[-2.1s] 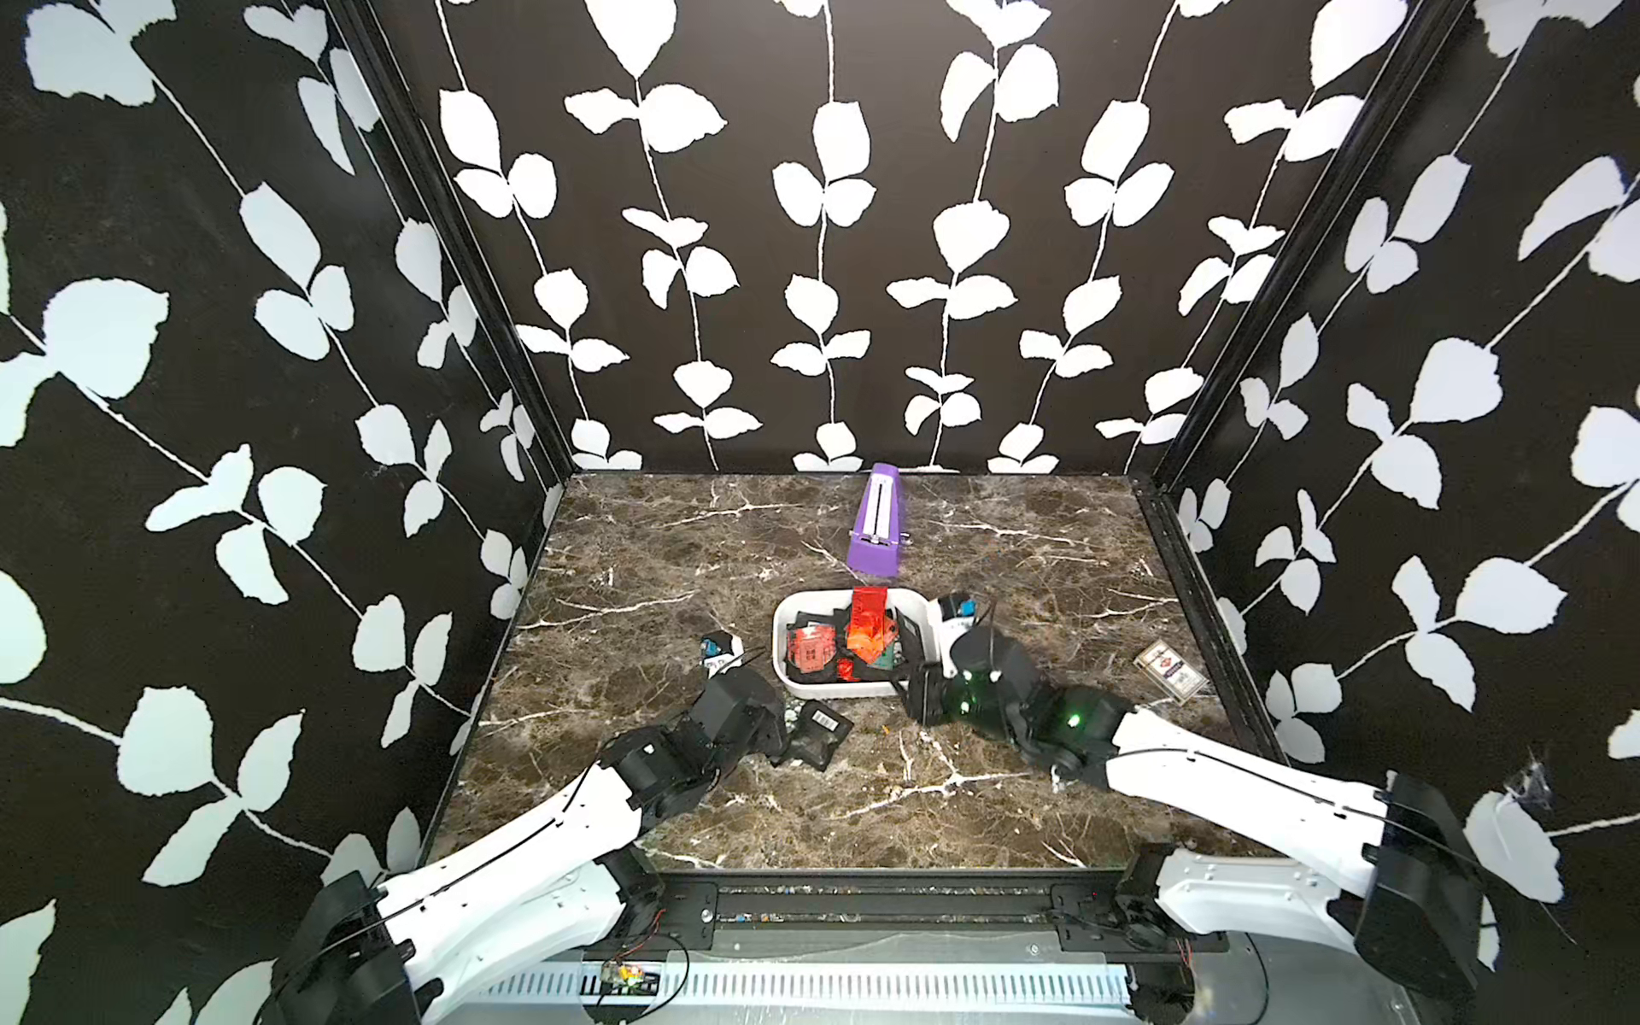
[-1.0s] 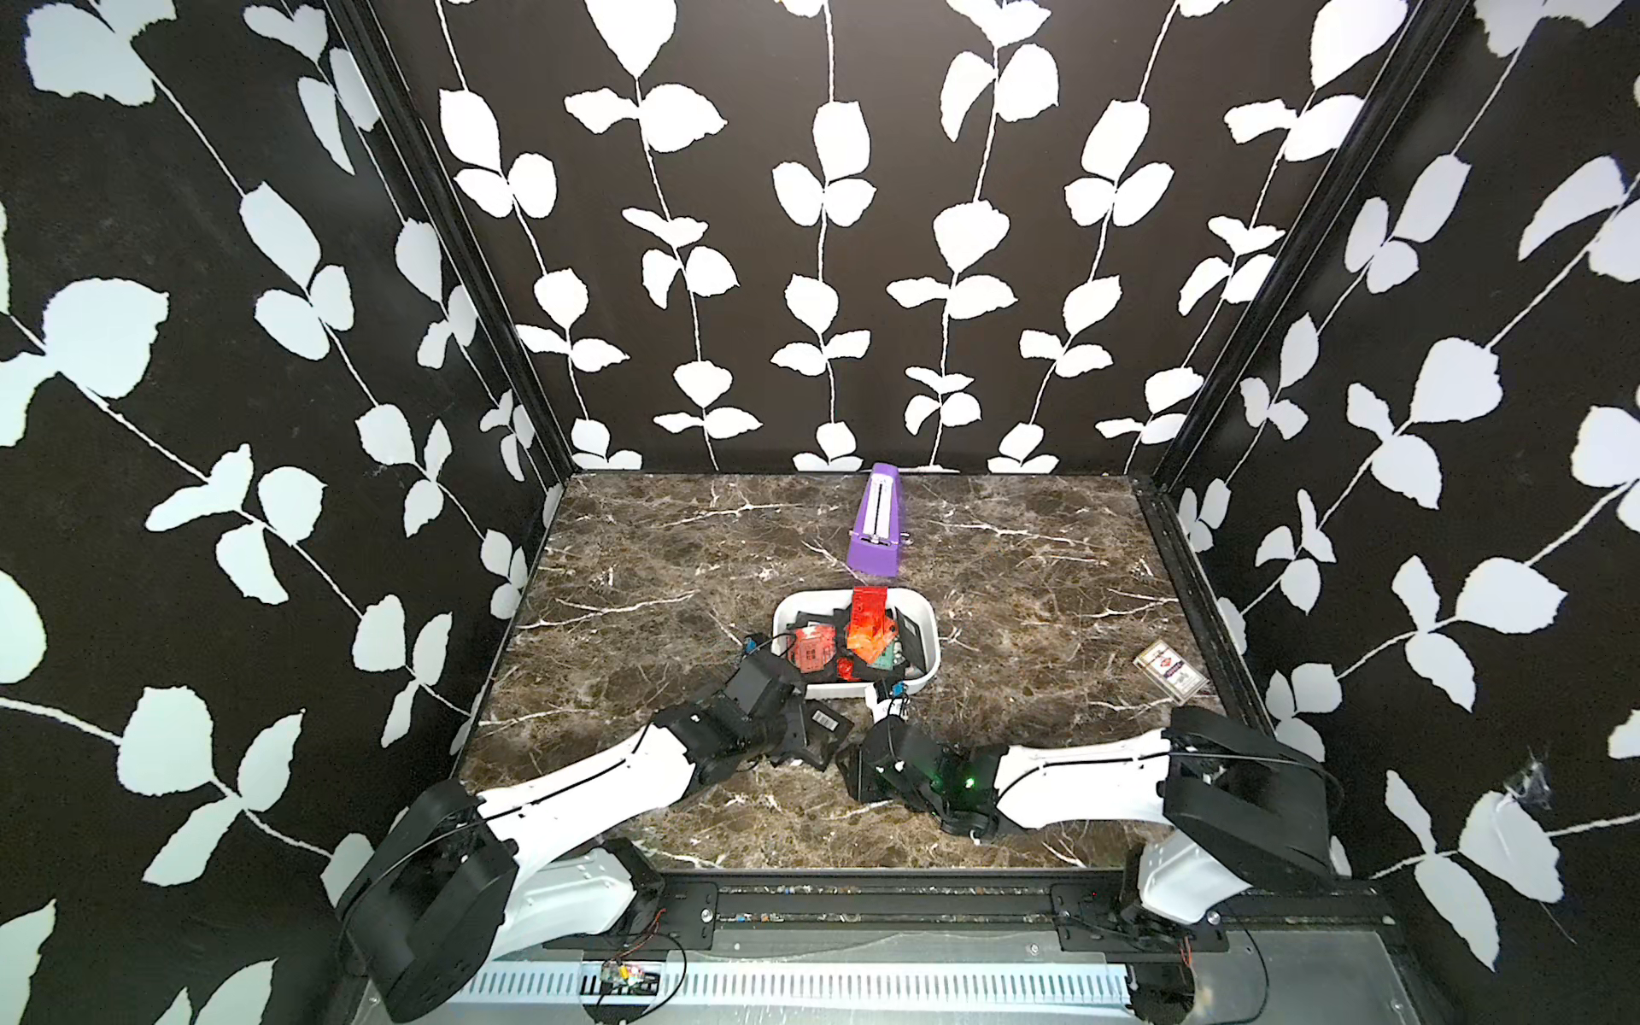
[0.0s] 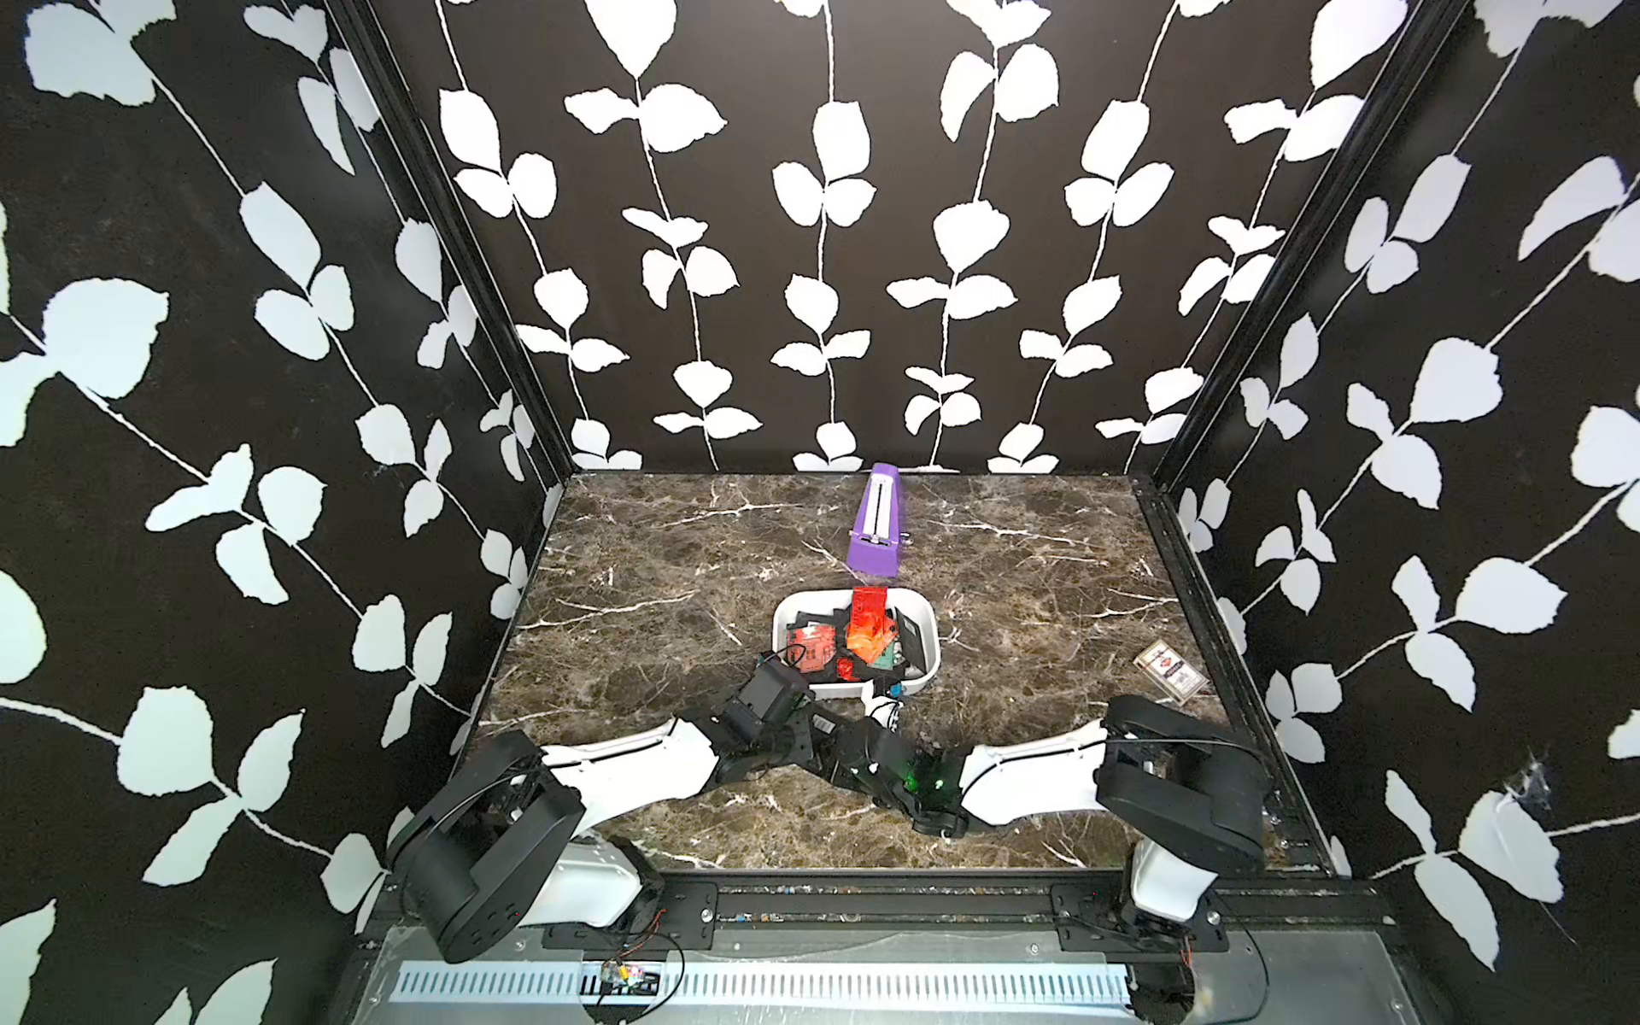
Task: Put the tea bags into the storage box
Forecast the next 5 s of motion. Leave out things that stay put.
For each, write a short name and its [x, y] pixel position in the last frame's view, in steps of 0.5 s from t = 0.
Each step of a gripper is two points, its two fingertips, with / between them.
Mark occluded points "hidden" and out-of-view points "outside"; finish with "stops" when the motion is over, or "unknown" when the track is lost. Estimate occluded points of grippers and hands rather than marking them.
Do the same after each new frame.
black tea bag with white label: [823, 733] [823, 733] [823, 733] [824, 733] [841, 729] [876, 695] [852, 631] [839, 627] [821, 638] [807, 646] [807, 646]
robot's left gripper: [806, 738]/[806, 738] [804, 739]/[804, 739] [804, 740]/[804, 740] [802, 738]/[807, 736] [786, 714]/[815, 709] [748, 713]/[783, 705] [745, 721]/[781, 713] [743, 725]/[777, 717] [727, 726]/[765, 719] [737, 721]/[757, 716] [747, 712]/[752, 710]
robot's right gripper: [819, 747]/[838, 753] [815, 739]/[831, 747] [817, 741]/[820, 743] [824, 743]/[824, 743] [855, 741]/[855, 741] [889, 708]/[889, 708] [859, 620]/[859, 620] [845, 619]/[852, 619] [861, 610]/[879, 609] [821, 705]/[837, 703] [796, 740]/[813, 741]

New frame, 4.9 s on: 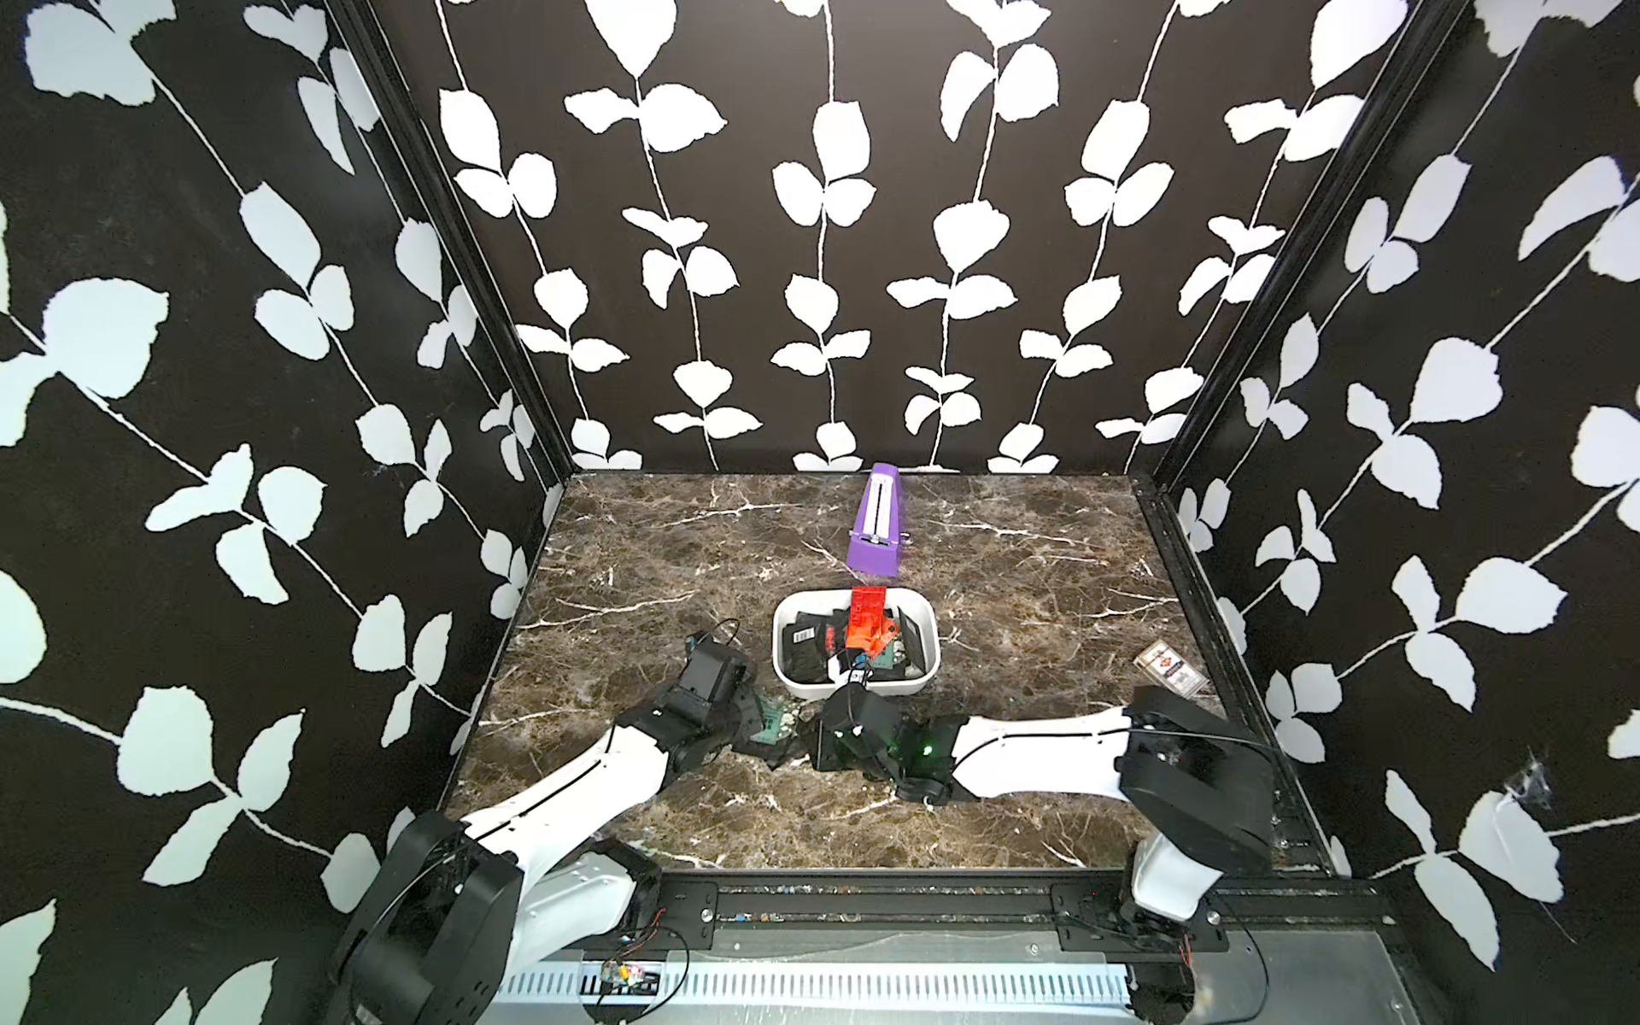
teal tea bag: [771, 725] [771, 725] [772, 725] [774, 725] [787, 730] [823, 723] [843, 661] [854, 610] [846, 624] [835, 631] [835, 633]
black tea bag: [766, 741] [766, 741] [766, 741] [768, 741] [783, 740] [801, 736] stops
robot's right gripper: [801, 733]/[818, 733] [789, 740]/[806, 741] [777, 733]/[792, 734] [774, 733]/[784, 733] [788, 739]/[788, 739] [830, 746]/[830, 746] [874, 661]/[874, 661] [855, 616]/[855, 616] [870, 623]/[890, 626] [823, 724]/[823, 724] [813, 723]/[813, 723]

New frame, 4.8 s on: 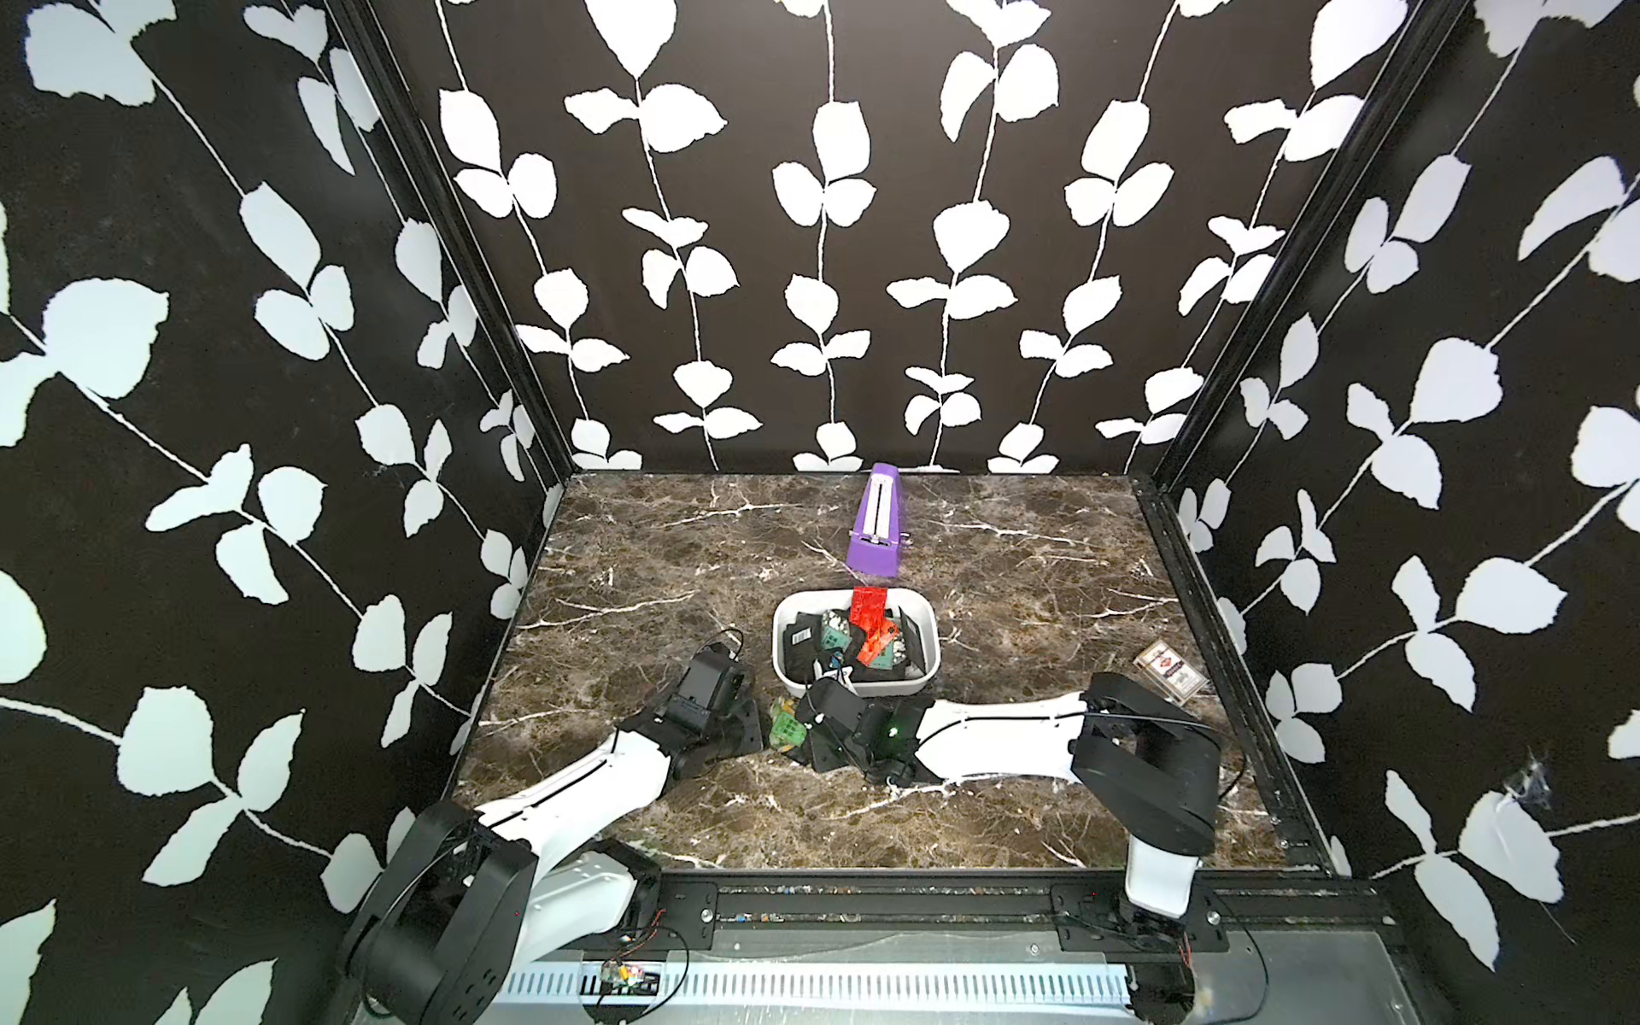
green tea bag: [787, 728] [787, 728] [787, 728] [790, 731] [793, 733] [798, 735] [802, 739] [802, 746] stops
robot's left gripper: [741, 730]/[769, 723] [743, 731]/[770, 724] [751, 730]/[775, 724] [764, 726]/[782, 720] [777, 728]/[791, 724] [795, 734]/[795, 733] [788, 745]/[788, 745] [763, 762]/[779, 756] [771, 751]/[795, 742] [788, 743]/[804, 737] [807, 754]/[807, 754]

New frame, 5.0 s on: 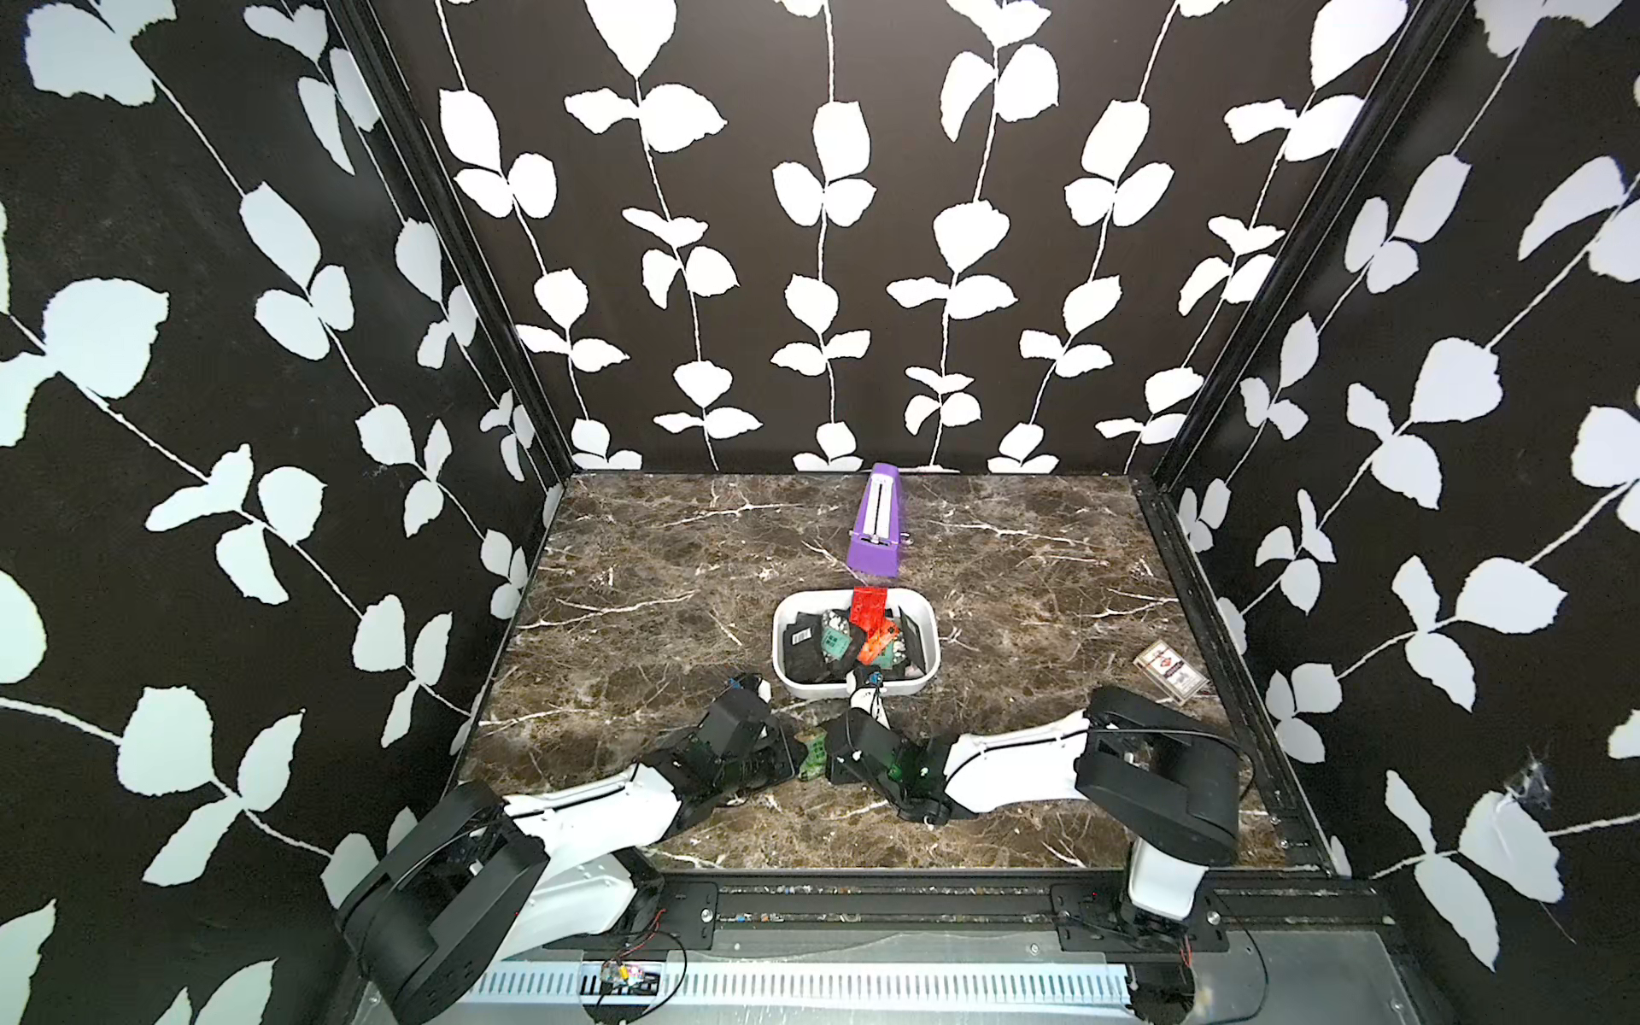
green tea bag: [812, 753] [817, 753] [823, 758] [820, 761] hidden hidden hidden hidden [835, 648] stops
black tea bag: [830, 751] [835, 751] [840, 753] hidden hidden hidden hidden hidden [846, 649] stops
robot's left gripper: [807, 754]/[807, 754] [803, 753]/[803, 753] [804, 730]/[804, 730] [777, 750]/[790, 746] [725, 752]/[745, 745] [723, 762]/[742, 754] [727, 764]/[746, 756] [717, 733]/[757, 723] [699, 700]/[763, 693] [646, 623]/[720, 622] [604, 621]/[669, 620]
robot's right gripper: [835, 740]/[835, 740] [855, 737]/[855, 737] [895, 716]/[895, 716] [827, 761]/[868, 755] [803, 771]/[858, 754] [807, 772]/[846, 760] [824, 763]/[834, 760] [851, 675]/[851, 675] [850, 647]/[876, 647] [970, 601]/[1038, 604] [1103, 636]/[1177, 651]

